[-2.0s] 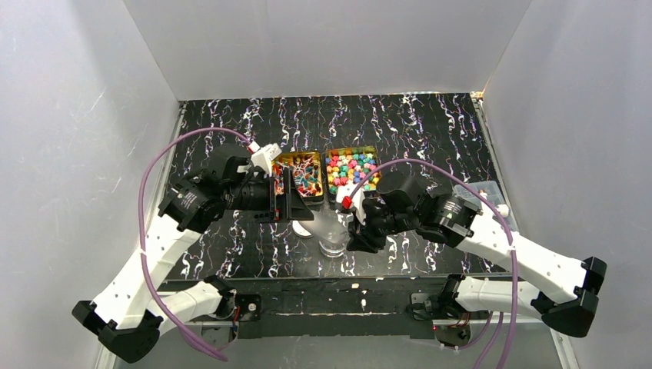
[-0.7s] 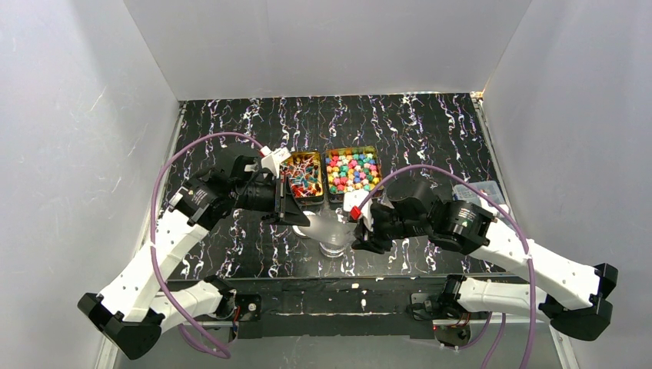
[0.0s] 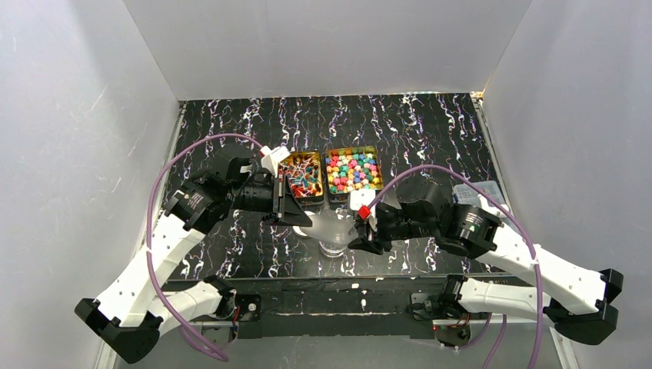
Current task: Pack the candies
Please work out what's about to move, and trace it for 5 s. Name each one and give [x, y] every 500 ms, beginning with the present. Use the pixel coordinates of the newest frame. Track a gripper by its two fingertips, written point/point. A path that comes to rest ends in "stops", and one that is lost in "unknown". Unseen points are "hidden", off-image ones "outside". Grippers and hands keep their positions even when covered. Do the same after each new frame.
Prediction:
clear plastic scoop: [342, 232] [344, 233] [345, 234] [346, 235] [348, 235] [349, 235] [347, 236] [344, 237] [343, 232] [343, 221] [348, 210]
robot's left gripper: [312, 223]/[312, 223] [313, 223]/[313, 223] [313, 223]/[313, 223] [314, 223]/[314, 223] [314, 224]/[314, 224] [314, 224]/[314, 224] [314, 225]/[314, 225] [312, 226]/[312, 226] [311, 227]/[311, 227] [302, 225]/[314, 226] [274, 212]/[301, 216]
robot's right gripper: [347, 246]/[348, 233] [348, 247]/[349, 235] [349, 247]/[350, 235] [350, 247]/[352, 235] [352, 247]/[353, 235] [355, 246]/[356, 234] [357, 246]/[358, 234] [352, 247]/[353, 235] [349, 247]/[351, 236] [346, 241]/[348, 230] [351, 225]/[356, 216]

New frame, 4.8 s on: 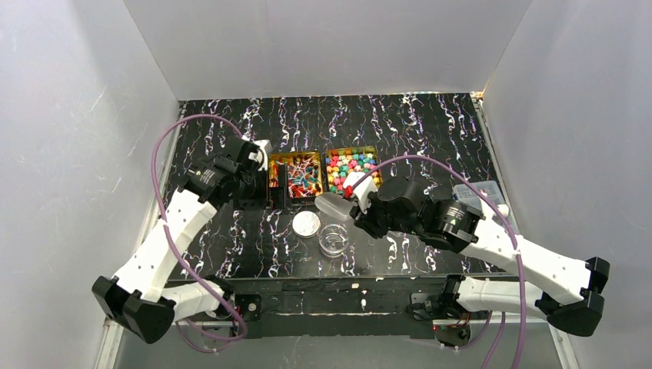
clear plastic scoop: [346, 211] [350, 209] [353, 209] [354, 209] [349, 207] [347, 205] [346, 203] [339, 200] [333, 197] [330, 194] [327, 192]
gold tin of lollipops: [295, 177] [295, 177] [295, 177] [295, 177] [296, 180] [304, 183] [313, 188] stops
gold tin of colourful round candies: [352, 172] [352, 172] [352, 172] [352, 172] [352, 172] [358, 172] [365, 171] stops
robot's left gripper: [262, 205]/[291, 207] [252, 187]/[275, 187] [260, 179]/[272, 179] [268, 183]/[271, 183] [272, 185]/[272, 185] [281, 193]/[281, 193] [292, 198]/[292, 198] [289, 205]/[296, 204] [271, 208]/[287, 207] [263, 215]/[286, 219] [258, 220]/[283, 227]
robot's right gripper: [355, 222]/[360, 213] [361, 219]/[367, 210] [363, 219]/[369, 210] [363, 219]/[369, 211] [357, 217]/[363, 208] [358, 214]/[364, 205] [360, 208]/[365, 200] [354, 204]/[358, 196] [350, 201]/[354, 193] [345, 200]/[349, 192] [331, 197]/[335, 190]

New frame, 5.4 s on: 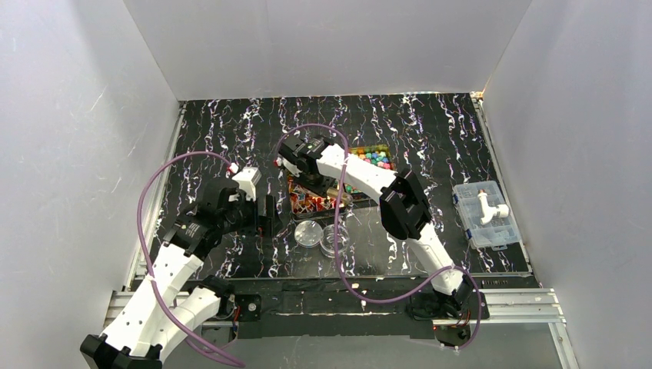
clear plastic scoop: [325, 191] [327, 192] [333, 194] [339, 196] [349, 199] [360, 209] [362, 227] [370, 250] [368, 253] stops
robot's right gripper: [325, 195]/[330, 188] [320, 195]/[325, 188] [327, 200]/[331, 193] [330, 198]/[334, 190] [340, 200]/[345, 192] [357, 214]/[363, 206] [364, 241]/[370, 233] [370, 259]/[377, 251] stops

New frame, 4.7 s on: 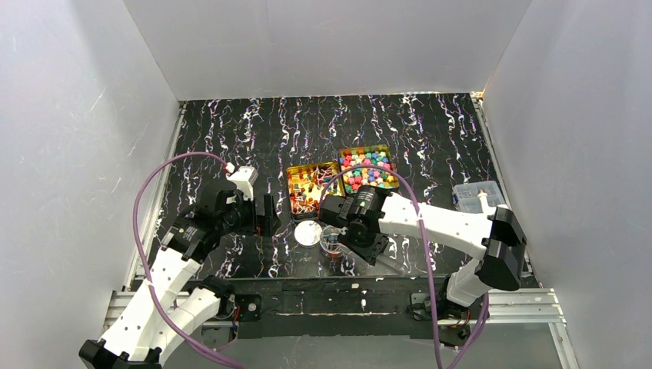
clear plastic scoop: [366, 256] [366, 253] [361, 251] [346, 246] [334, 246] [331, 242] [333, 238] [330, 230] [328, 217] [330, 202] [330, 191]
robot's left gripper: [255, 216]/[281, 223] [255, 216]/[281, 223] [257, 217]/[283, 224] [274, 225]/[295, 233] [285, 229]/[303, 233] [287, 232]/[305, 234] [290, 231]/[307, 233] [288, 223]/[307, 226] [261, 213]/[287, 215] [251, 220]/[278, 225] [256, 223]/[281, 230]
robot's right gripper: [372, 263]/[379, 255] [375, 262]/[381, 254] [365, 256]/[371, 248] [349, 253]/[354, 244] [338, 256]/[341, 246] [335, 251]/[338, 241] [338, 245]/[340, 234] [337, 239]/[340, 228] [339, 222]/[344, 212] [342, 204]/[346, 195] [340, 201]/[343, 192]

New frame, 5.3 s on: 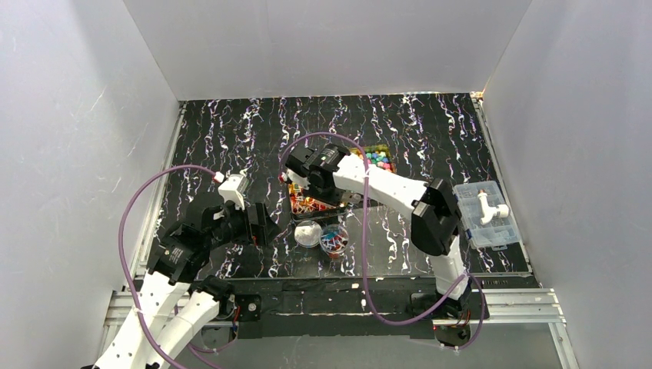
clear plastic scoop: [325, 192] [319, 192] [319, 189] [324, 193] [333, 192] [342, 195] [354, 204] [364, 225] [365, 247] [367, 256] [365, 255]
robot's right gripper: [338, 203]/[341, 194] [327, 201]/[330, 193] [319, 195]/[323, 188] [323, 196]/[327, 189] [328, 196]/[333, 189] [339, 199]/[344, 192] [355, 209]/[361, 202] [366, 233]/[372, 226] [372, 260]/[378, 252] stops

